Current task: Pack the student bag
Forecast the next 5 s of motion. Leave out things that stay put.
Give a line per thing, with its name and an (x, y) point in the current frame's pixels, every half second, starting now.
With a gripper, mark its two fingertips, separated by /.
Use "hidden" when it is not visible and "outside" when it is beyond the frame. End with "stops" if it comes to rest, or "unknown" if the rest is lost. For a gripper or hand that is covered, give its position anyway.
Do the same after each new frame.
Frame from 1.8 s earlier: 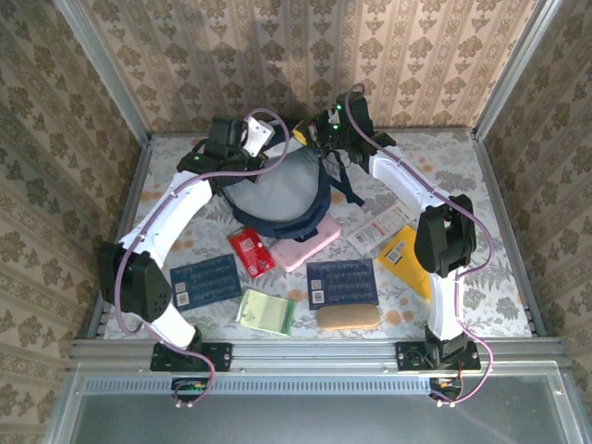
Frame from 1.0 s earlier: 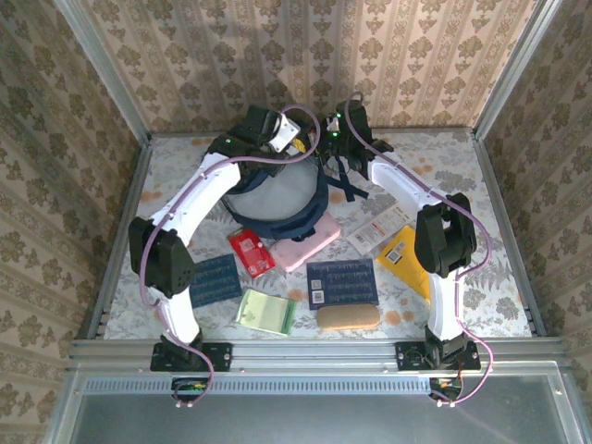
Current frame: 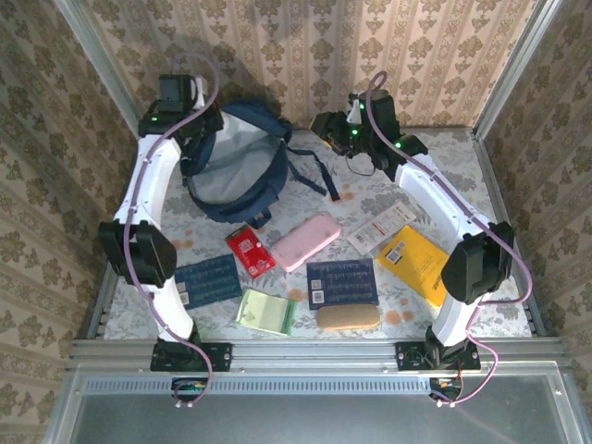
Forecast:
navy backpack: (236, 162) (226, 152) (232, 163) (242, 171) (242, 172) (238, 174) (235, 176) (235, 176) (235, 176) (238, 176) (266, 172)
tan glasses case: (348, 316) (348, 316) (348, 316) (348, 316) (348, 316) (348, 316) (348, 316) (348, 316) (343, 302) (323, 232) (298, 174)
robot's left gripper: (218, 118)/(219, 118) (198, 108)/(199, 107) (215, 120)/(216, 120) (241, 127)/(242, 126) (252, 149)/(253, 148) (246, 152)/(247, 151) (242, 152)/(243, 151) (241, 151)/(242, 151) (242, 151)/(243, 151) (248, 146)/(249, 146) (265, 121)/(265, 121)
robot's right gripper: (311, 127)/(319, 135) (309, 173)/(320, 177) (291, 189)/(302, 190) (328, 212)/(349, 214) (338, 240)/(362, 235) (346, 320)/(348, 289) (355, 332)/(351, 297) (348, 331)/(344, 301) (345, 320)/(343, 300) (316, 240)/(329, 227) (290, 167)/(304, 170)

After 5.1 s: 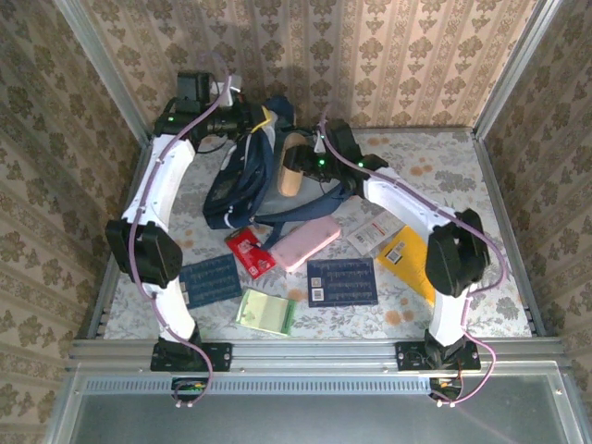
navy backpack: (273, 171) (274, 168) (276, 165) (249, 172) (243, 179) (243, 179) (238, 176) stops
pink pencil case: (305, 241) (305, 241) (305, 241) (305, 241) (305, 241) (304, 237) (306, 222) (309, 224) (309, 224) (307, 224) (316, 217)
robot's left gripper: (269, 118)/(270, 118) (272, 108)/(273, 108) (256, 107)/(257, 107) (252, 118)/(252, 117) (281, 164)/(282, 164) (287, 170)/(287, 170) (279, 164)/(279, 164) (279, 165)/(280, 164) (275, 163)/(275, 162) (272, 160)/(272, 160) (271, 159)/(271, 158)
robot's right gripper: (286, 160)/(300, 166) (267, 153)/(290, 167) (263, 156)/(288, 162) (285, 181)/(310, 179) (316, 236)/(317, 235) (327, 248)/(328, 248) (330, 218)/(335, 219) (314, 207)/(344, 209) (295, 222)/(326, 229) (295, 225)/(324, 237) (298, 231)/(324, 241)

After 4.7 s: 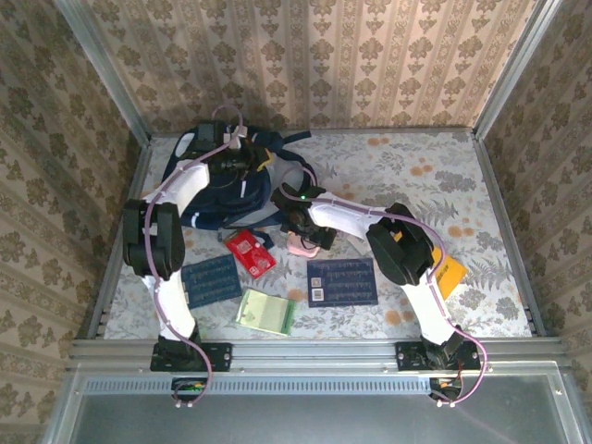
pink pencil case: (306, 224) (322, 213) (337, 202) (344, 238) (350, 259) (349, 257) (350, 258) (351, 258) (351, 257) (349, 253) (346, 241)
robot's right gripper: (296, 229)/(324, 241) (300, 228)/(325, 238) (320, 203)/(345, 215) (328, 245)/(356, 250) (336, 270)/(369, 266) (336, 256)/(367, 255) (338, 259)/(365, 257) (338, 260)/(371, 256) (335, 259)/(367, 254) (337, 263)/(368, 258) (338, 263)/(366, 258)

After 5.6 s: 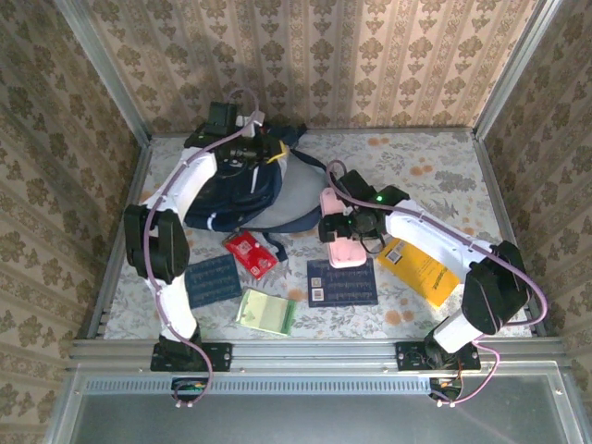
navy backpack: (254, 180) (276, 184) (293, 181) (307, 175) (297, 176) (280, 179) (267, 181) (265, 180) (265, 180) (265, 180) (259, 177)
pink pencil case: (342, 228) (324, 196) (310, 179) (298, 172) hidden hidden hidden hidden hidden hidden hidden
light green notepad: (265, 312) (265, 312) (265, 312) (265, 312) (265, 312) (265, 312) (265, 312) (265, 312) (278, 289) (286, 280) (286, 280)
robot's left gripper: (285, 152)/(285, 152) (301, 149)/(302, 148) (301, 123)/(302, 122) (299, 119)/(299, 119) (287, 122)/(288, 121) (292, 141)/(293, 140) (290, 155)/(291, 155) (285, 155)/(286, 154) (285, 155)/(285, 154) (287, 156)/(287, 156) (304, 189)/(314, 182)
robot's right gripper: (328, 235)/(357, 233) (301, 192)/(328, 201) (290, 175)/(312, 193) (279, 163)/(304, 180) (281, 155)/(311, 161) (268, 228)/(290, 211) (285, 302)/(302, 292) (267, 314)/(271, 311) (282, 289)/(286, 286) (289, 281)/(296, 276) (302, 276)/(310, 272)

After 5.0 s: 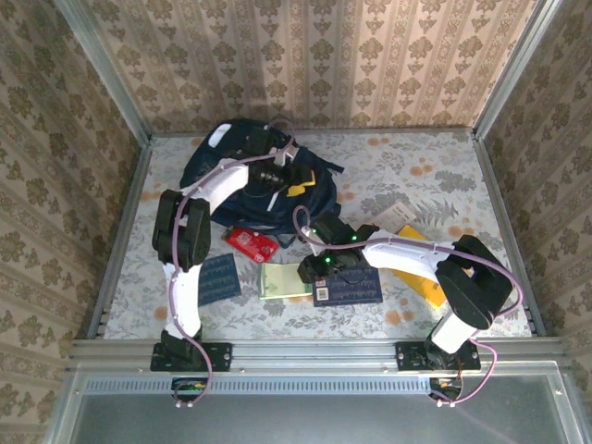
dark blue book: (346, 281) (346, 281) (352, 279) (366, 275) stops
yellow book: (422, 265) (422, 265) (425, 265) (433, 265) stops
robot's left gripper: (304, 189)/(313, 182) (279, 216)/(284, 214) (274, 277)/(282, 274) (266, 286)/(273, 284) (263, 291)/(265, 291) (266, 291)/(266, 291) (265, 290)/(266, 290) (243, 295)/(260, 290) (246, 295)/(258, 292) (256, 292)/(260, 291) (261, 291)/(261, 291)
robot's right gripper: (302, 276)/(310, 273) (303, 272)/(312, 270) (311, 277)/(320, 277) (329, 275)/(340, 274) (308, 276)/(321, 278) (297, 271)/(308, 276) (292, 273)/(300, 277) (301, 276)/(310, 278) (299, 279)/(308, 281) (296, 278)/(306, 280) (293, 274)/(302, 277)

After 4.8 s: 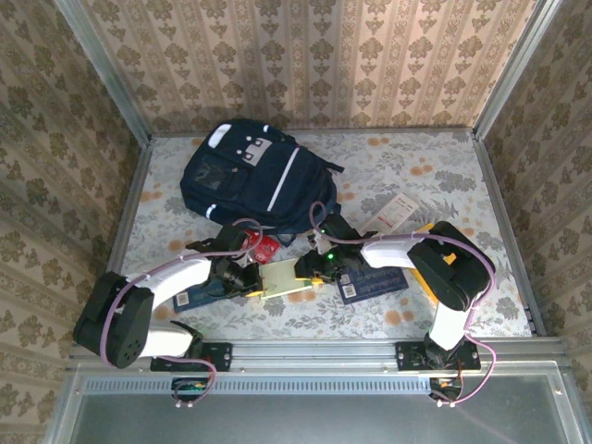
light green notepad: (285, 278) (287, 267) (290, 259) (293, 263) (297, 268) (300, 270) (301, 248) (302, 213) (304, 178) (301, 169) (299, 169)
robot's left gripper: (260, 291)/(261, 291) (261, 291)/(263, 289) (246, 258)/(264, 254) (274, 232)/(287, 241) (297, 249)/(300, 257) (299, 253)/(301, 262) (300, 260)/(301, 262) (291, 205)/(292, 207) (293, 174)/(294, 174) (289, 168)/(290, 168) (286, 170)/(287, 170)
robot's right gripper: (295, 277)/(306, 279) (290, 270)/(292, 272) (295, 255)/(298, 255) (303, 255)/(305, 251) (308, 264)/(307, 259) (310, 265)/(309, 260) (312, 264)/(311, 258) (319, 219)/(333, 202) (310, 191)/(316, 192) (310, 182)/(310, 184) (309, 184)/(308, 185)

